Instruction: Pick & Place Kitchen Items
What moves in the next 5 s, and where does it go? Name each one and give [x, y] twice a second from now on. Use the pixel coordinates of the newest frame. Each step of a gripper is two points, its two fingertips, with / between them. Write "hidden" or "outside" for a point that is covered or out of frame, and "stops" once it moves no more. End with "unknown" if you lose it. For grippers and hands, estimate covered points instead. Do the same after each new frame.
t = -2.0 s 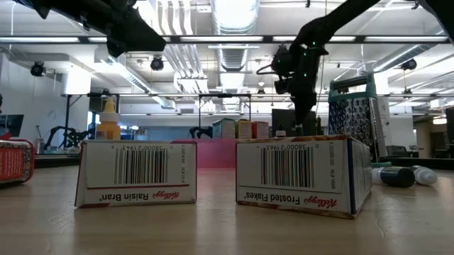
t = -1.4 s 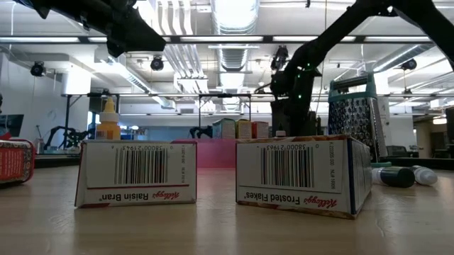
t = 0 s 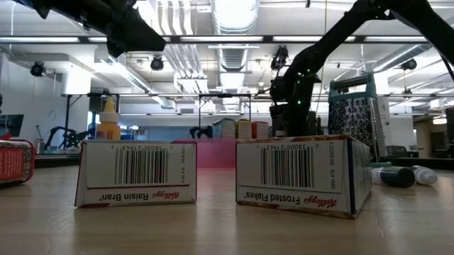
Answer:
robot's right gripper: [290, 149]/[291, 150] [294, 115]/[294, 116] [312, 76]/[311, 78] [403, 40]/[399, 45] outside outside outside outside outside outside outside

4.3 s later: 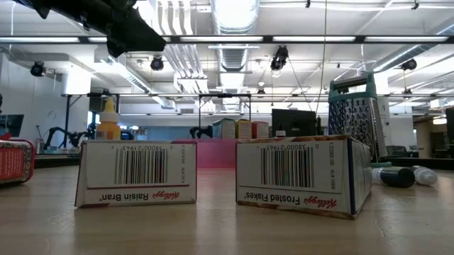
small tube with dark purple cap: hidden hidden [445, 10] [359, 99] [323, 112] hidden hidden hidden hidden hidden hidden
robot's right gripper: outside outside outside [355, 93]/[355, 94] [321, 107]/[321, 108] [302, 121]/[302, 122] [297, 136]/[297, 137] [294, 149]/[294, 149] [293, 149]/[293, 150] [292, 152]/[292, 152] [293, 155]/[294, 155]

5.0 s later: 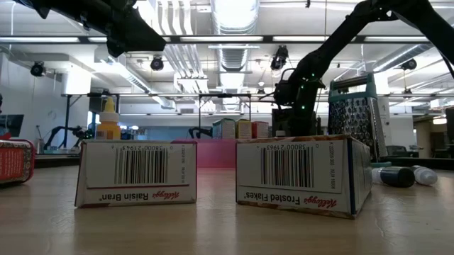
robot's left gripper: [163, 49]/[165, 44] [163, 49]/[165, 44] [163, 49]/[165, 44] [163, 49]/[165, 44] [163, 49]/[165, 44] [163, 49]/[165, 44] [163, 49]/[165, 44] [166, 55]/[166, 48] [184, 64]/[184, 59] [182, 68]/[183, 64] [181, 69]/[183, 64]
robot's right gripper: [293, 155]/[294, 155] [293, 153]/[294, 153] [291, 125]/[292, 126] [285, 96]/[284, 97] [287, 70]/[287, 70] [293, 51]/[293, 52] [316, 46]/[316, 47] [347, 60]/[346, 60] [392, 84]/[389, 85] [411, 106]/[398, 106] [421, 125]/[391, 122]

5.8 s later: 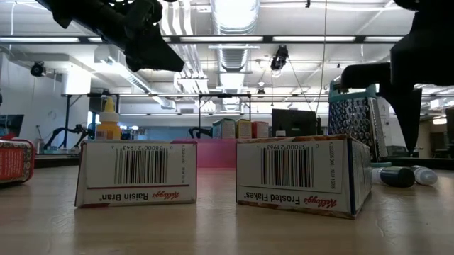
white tube with red cap: [422, 175] [421, 175] [421, 175] [416, 154] [373, 57] [319, 2] hidden hidden hidden hidden hidden
robot's left gripper: [181, 70]/[183, 65] [181, 69]/[183, 65] [181, 70]/[183, 65] [181, 70]/[183, 65] [191, 61]/[193, 56] [238, 24]/[237, 15] [275, 9]/outside outside outside outside outside
robot's right gripper: outside/[413, 149] [442, 180]/[405, 170] [431, 182]/[409, 176] [441, 169]/[422, 165] [362, 55]/[354, 57] outside outside outside outside outside outside

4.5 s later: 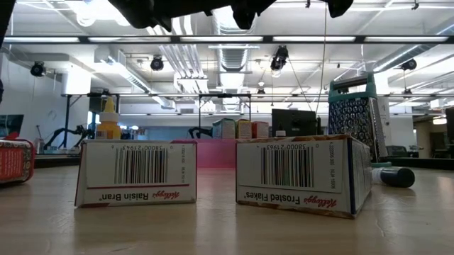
robot's left gripper: outside outside outside [258, 3]/outside outside outside outside outside outside outside outside
robot's right gripper: outside outside outside [305, 7]/[300, 13] outside outside outside outside outside outside outside

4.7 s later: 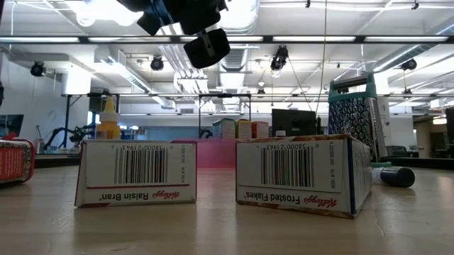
robot's left gripper: outside outside outside outside outside outside outside outside outside [227, 5]/outside [218, 63]/[209, 29]
robot's right gripper: outside outside outside outside outside outside outside outside outside outside [253, 31]/[250, 32]

